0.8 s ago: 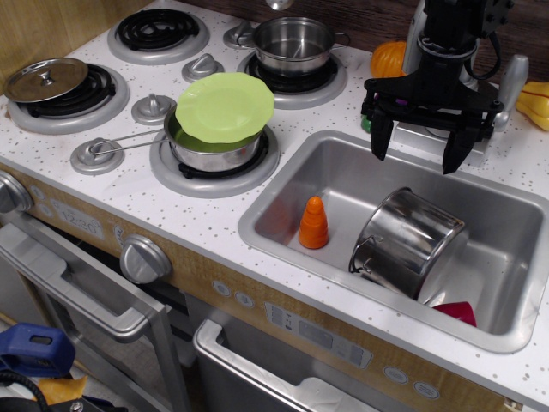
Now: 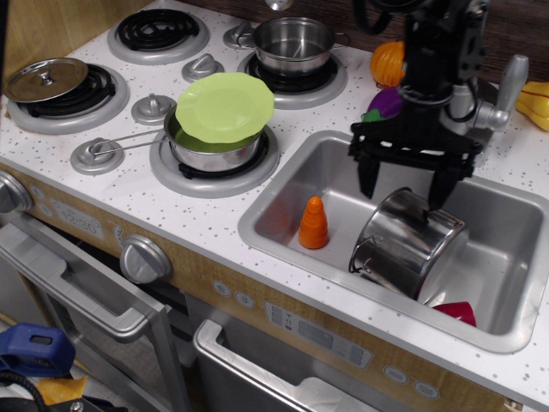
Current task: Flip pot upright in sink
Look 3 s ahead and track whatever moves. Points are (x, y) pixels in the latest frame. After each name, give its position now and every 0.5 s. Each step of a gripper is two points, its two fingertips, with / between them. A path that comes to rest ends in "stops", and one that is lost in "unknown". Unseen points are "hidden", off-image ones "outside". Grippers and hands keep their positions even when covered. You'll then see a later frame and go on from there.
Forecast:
tall steel pot: (410, 246) (410, 246) (410, 246) (421, 247) (434, 249) (410, 247) (383, 228)
black robot gripper: (368, 197)/(432, 210) (369, 205)/(434, 206) (371, 213)/(437, 203) (391, 231)/(455, 208) (407, 238)/(468, 216) (424, 242)/(463, 237) (421, 231)/(442, 234)

